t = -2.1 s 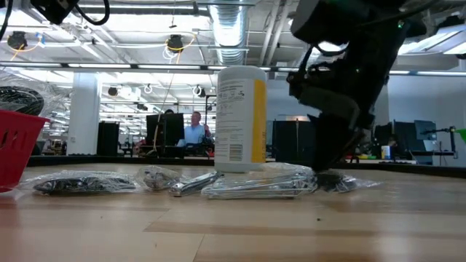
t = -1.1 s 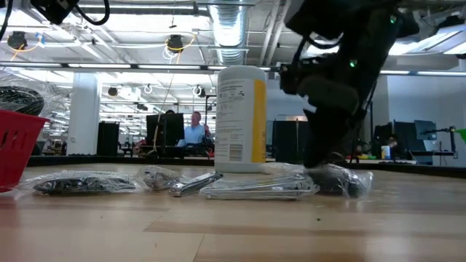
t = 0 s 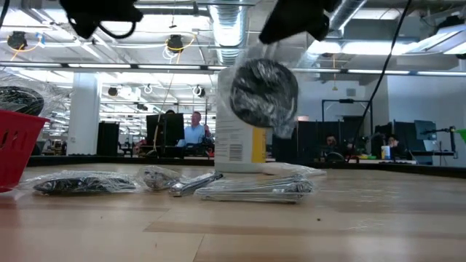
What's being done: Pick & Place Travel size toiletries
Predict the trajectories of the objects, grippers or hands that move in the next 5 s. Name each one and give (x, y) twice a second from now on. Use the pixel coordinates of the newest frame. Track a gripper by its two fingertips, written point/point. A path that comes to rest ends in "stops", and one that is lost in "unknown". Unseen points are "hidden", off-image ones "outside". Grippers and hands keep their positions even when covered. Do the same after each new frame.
black round compact in plastic wrap: (263, 92) (245, 50) (246, 51) (244, 50) (239, 48) (240, 49) (221, 50) (154, 41) (65, 20) (11, 7) hidden
robot's left gripper: (143, 16)/(140, 2) (194, 21)/(192, 3) (220, 49)/(220, 25) (229, 45)/(229, 21) (235, 49)/(237, 32) (235, 44)/(235, 41) (228, 44)/(228, 41) (156, 34)/(155, 31) outside outside outside
robot's right gripper: (261, 43)/(261, 43) (248, 3)/(248, 3) (248, 3)/(248, 3) (245, 2)/(245, 2) outside (242, 1)/(242, 1) (241, 0)/(243, 6) (240, 12)/(245, 23) stops

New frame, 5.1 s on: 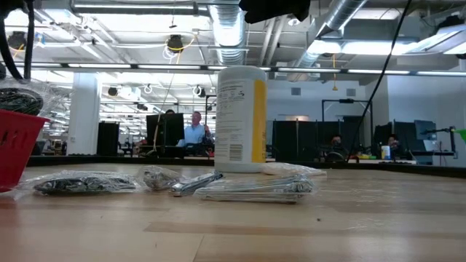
black round compact in plastic wrap: (82, 183) (82, 183) (82, 183) (82, 183) (82, 183) (82, 183) (82, 183) (82, 184) (80, 184) (86, 182) (91, 169)
robot's left gripper: outside outside outside outside (1, 32)/outside (117, 84)/(108, 65) (121, 143)/(118, 134) (110, 173)/(106, 169) (104, 177)/(98, 172) (101, 191)/(96, 190) (104, 178)/(104, 178)

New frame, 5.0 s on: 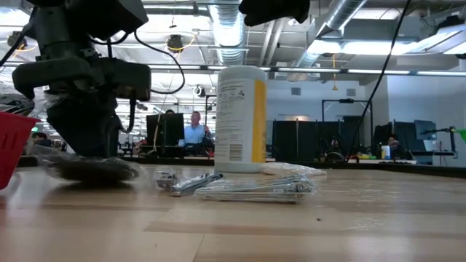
black round compact in plastic wrap: (91, 169) (109, 151) (95, 120) (83, 81) (62, 35) (70, 13) (46, 15) (11, 21) hidden hidden hidden
black round compact in plastic wrap: (10, 106) (10, 106) (9, 103) (6, 96) (2, 68) (3, 83) (7, 96) (10, 105) stops
robot's left gripper: (104, 178)/(104, 178) (119, 153)/(119, 153) (111, 114)/(111, 114) (103, 84)/(103, 84) (88, 41)/(88, 41) (92, 38)/(92, 38) (70, 17)/(70, 17) (0, 21)/(0, 21) outside outside outside

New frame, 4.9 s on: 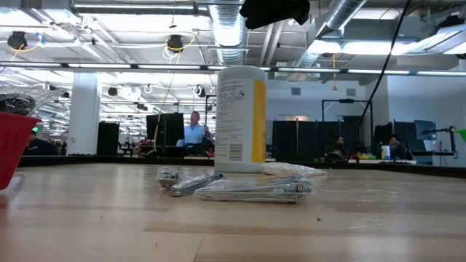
nail clipper in plastic wrap: (168, 178) (168, 178) (168, 178) (168, 178) (168, 178) (168, 178) (169, 178) (171, 179) (176, 179) (182, 178) (180, 178)
silver nail clipper: (195, 184) (195, 184) (195, 184) (195, 184) (195, 184) (195, 184) (195, 184) (196, 185) (200, 184) (205, 183) (207, 183)
robot's left gripper: outside outside outside outside (123, 6)/outside (166, 95)/(149, 100) (181, 109)/(156, 114) (178, 147)/(149, 158) (178, 169)/(150, 180) (199, 166)/(171, 177) (195, 188)/(173, 196)
robot's right gripper: (242, 18)/(246, 27) (242, 18)/(246, 27) (242, 18)/(246, 27) (244, 14)/(247, 23) (249, 2)/(251, 14) outside outside outside outside stops

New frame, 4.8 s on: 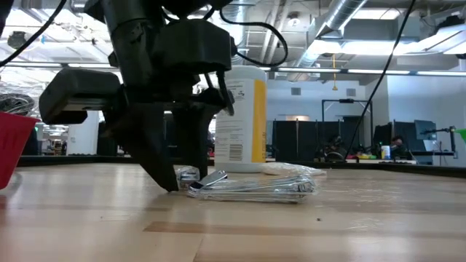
nail clipper in plastic wrap: (183, 178) (175, 170) (178, 105) (192, 25) hidden hidden hidden hidden hidden hidden hidden
robot's left gripper: (198, 187)/(171, 197) (186, 189)/(179, 191) (204, 117)/(199, 117) outside outside outside outside outside outside outside outside

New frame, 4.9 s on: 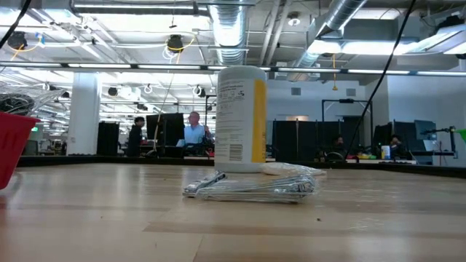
robot's left gripper: outside outside outside outside outside outside outside outside outside outside (222, 25)/(222, 13)
robot's right gripper: outside outside outside outside outside/(438, 0) outside outside outside outside outside outside

